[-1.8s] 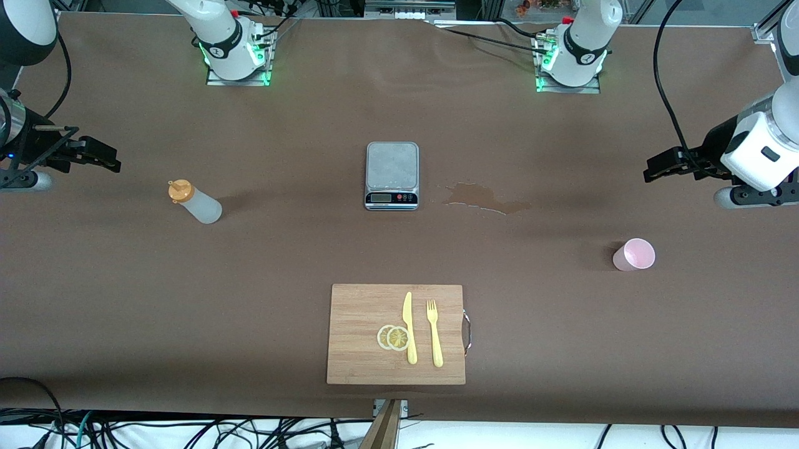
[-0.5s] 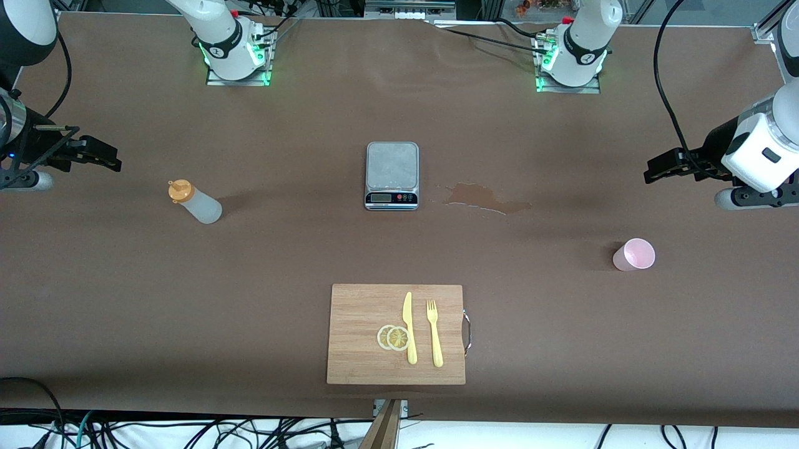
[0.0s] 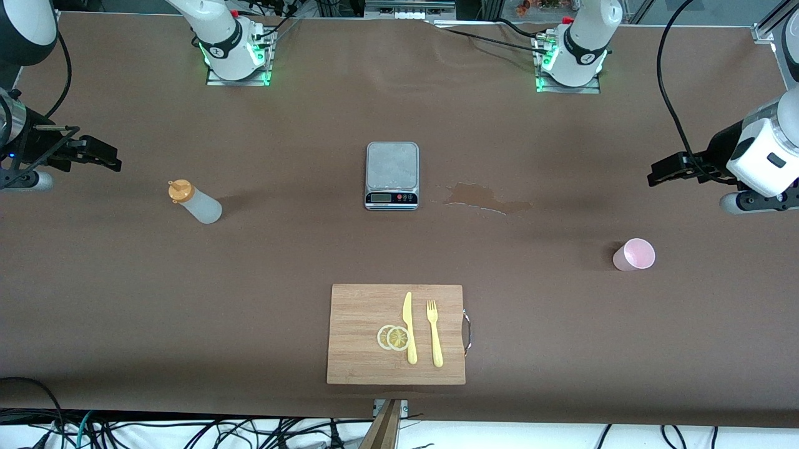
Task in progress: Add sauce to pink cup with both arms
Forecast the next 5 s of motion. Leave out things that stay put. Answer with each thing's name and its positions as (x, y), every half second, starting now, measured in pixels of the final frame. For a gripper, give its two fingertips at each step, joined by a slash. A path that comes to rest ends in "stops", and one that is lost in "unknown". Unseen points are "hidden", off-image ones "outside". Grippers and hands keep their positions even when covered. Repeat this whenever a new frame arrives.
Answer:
pink cup: (634, 254) (634, 254) (634, 254) (634, 254) (634, 254) (634, 254) (634, 254) (634, 254) (635, 253) (629, 255) (587, 253)
robot's left gripper: (651, 181)/(696, 177) (662, 184)/(706, 183) (678, 207)/(720, 207) (656, 231)/(694, 232) (644, 242)/(679, 243) (646, 248)/(680, 249) (643, 249)/(676, 250) (647, 251)/(664, 251) (652, 252)/(656, 252) (646, 256)/(648, 256) (605, 254)/(606, 254)

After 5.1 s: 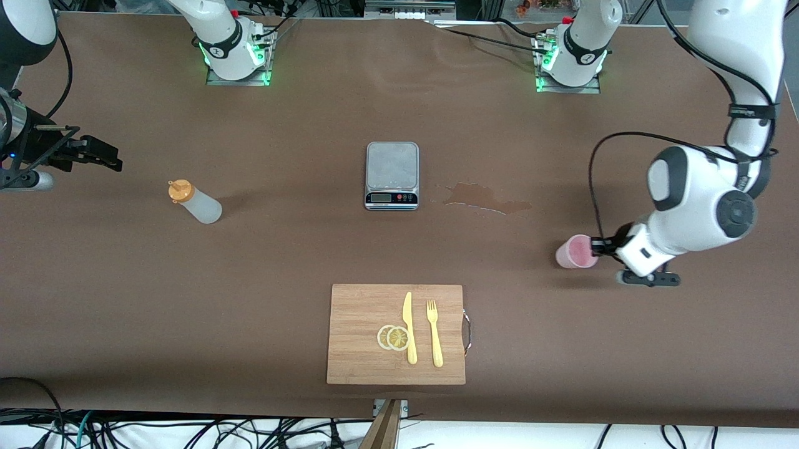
pink cup: (577, 252) (490, 224) (425, 188) (396, 168) stops
robot's left gripper: (591, 252)/(592, 252) (502, 223)/(503, 223) (439, 183)/(440, 183) (407, 163)/(408, 163) (408, 162)/(408, 162) (404, 159)/(408, 159) (394, 157)/(421, 156) (428, 167)/(467, 164) (520, 198)/(561, 196) (609, 200)/(652, 201) (654, 187)/(700, 189)
robot's right gripper: (72, 167)/(118, 167) (72, 167)/(118, 167) (73, 167)/(119, 167) (79, 168)/(125, 167) (92, 175)/(135, 173) (81, 179)/(125, 170) (90, 197)/(118, 174) (107, 207)/(121, 174) (137, 215)/(142, 180) (152, 221)/(153, 186) (182, 222)/(180, 189)

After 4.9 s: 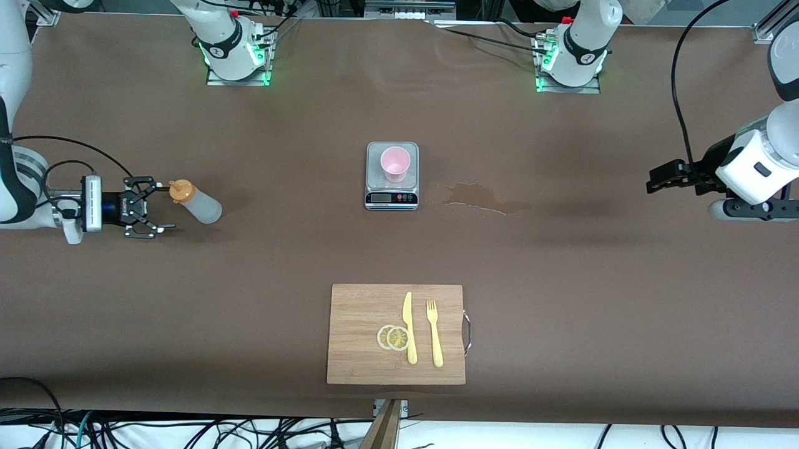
sauce bottle with orange cap: (196, 202) (198, 201) (200, 200) (201, 200) (201, 200) (225, 195) (258, 189) (291, 182) (318, 169) (332, 155) (342, 146)
robot's left gripper: (648, 189)/(693, 190) (663, 185)/(708, 187) (663, 184)/(708, 187) (663, 184)/(708, 187) (663, 183)/(708, 187) (662, 183)/(707, 187) (663, 185)/(708, 188) (662, 193)/(707, 197) stops
robot's right gripper: (176, 224)/(175, 190) (193, 215)/(189, 183) (202, 212)/(197, 181) (208, 204)/(205, 188) (211, 203)/(206, 190) (218, 191)/(213, 177) (255, 192)/(251, 177) (296, 189)/(295, 174) (321, 180)/(322, 166) (341, 162)/(344, 149) (343, 158)/(347, 146)

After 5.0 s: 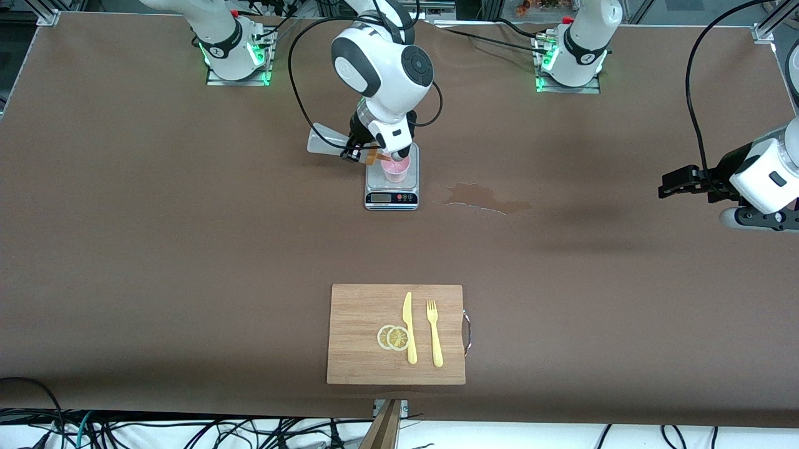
sauce bottle with orange cap: (342, 146) (341, 146) (342, 147) (338, 148) (326, 158) (306, 169) (280, 177) (259, 184) (250, 187) stops
robot's right gripper: (343, 158)/(347, 146) (342, 157)/(346, 146) (343, 158)/(347, 147) (338, 161)/(342, 150) (329, 168)/(333, 155) (313, 183)/(315, 169) (284, 187)/(284, 173) (266, 186)/(263, 174) (258, 193)/(254, 180) (238, 207)/(228, 176) (197, 209)/(186, 175)

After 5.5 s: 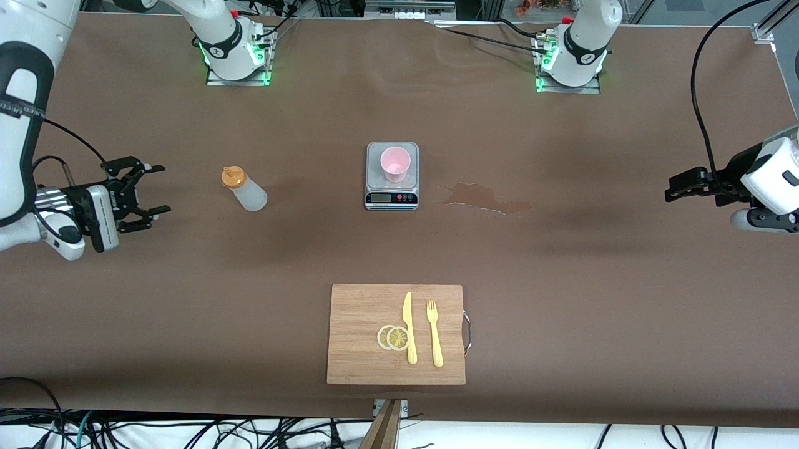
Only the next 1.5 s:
robot's right gripper: (169, 206)/(164, 169) (133, 194)/(151, 161) (90, 164)/(135, 145) (56, 145)/(105, 138)

